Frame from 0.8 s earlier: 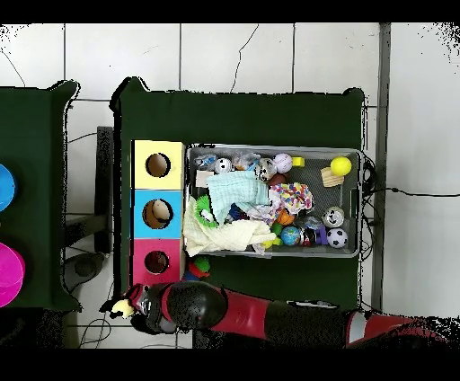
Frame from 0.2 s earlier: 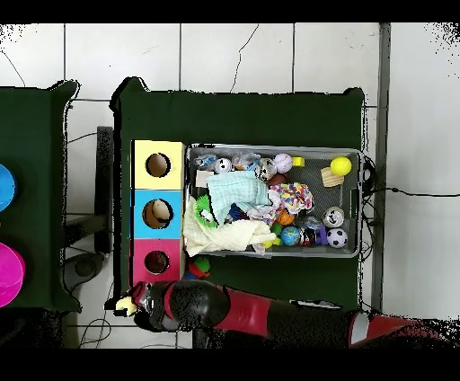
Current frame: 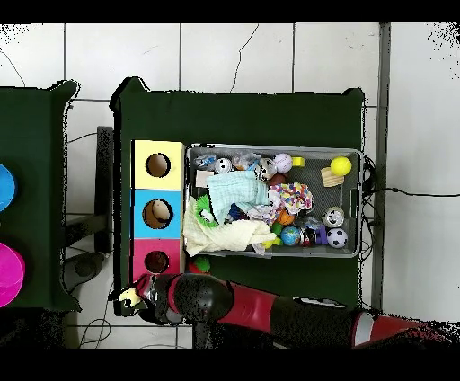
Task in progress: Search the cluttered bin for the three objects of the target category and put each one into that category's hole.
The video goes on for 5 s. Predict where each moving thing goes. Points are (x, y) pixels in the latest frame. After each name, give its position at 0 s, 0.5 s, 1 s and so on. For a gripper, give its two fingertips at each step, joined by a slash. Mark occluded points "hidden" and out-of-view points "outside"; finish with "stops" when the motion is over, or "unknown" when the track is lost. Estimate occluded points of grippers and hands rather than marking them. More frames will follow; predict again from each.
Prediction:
small yellow toy: (130, 297) (135, 286) (140, 274) (142, 271) (143, 270) (144, 269) stops
gripper: (140, 282)/(143, 283) (146, 272)/(148, 273) (149, 261)/(151, 262) (150, 260)/(152, 261) (150, 260)/(153, 261) (153, 258)/(155, 259) (155, 257)/(157, 258) (156, 258)/(158, 259) (156, 257)/(159, 258) (158, 256)/(160, 257) (153, 256)/(165, 260)

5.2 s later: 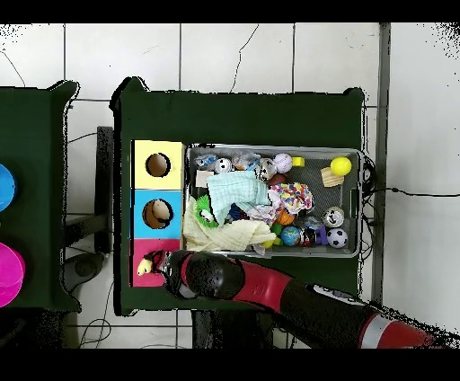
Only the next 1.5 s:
gripper: (153, 256)/(165, 261) (153, 257)/(166, 262) (160, 255)/(173, 260) (166, 255)/(180, 259)

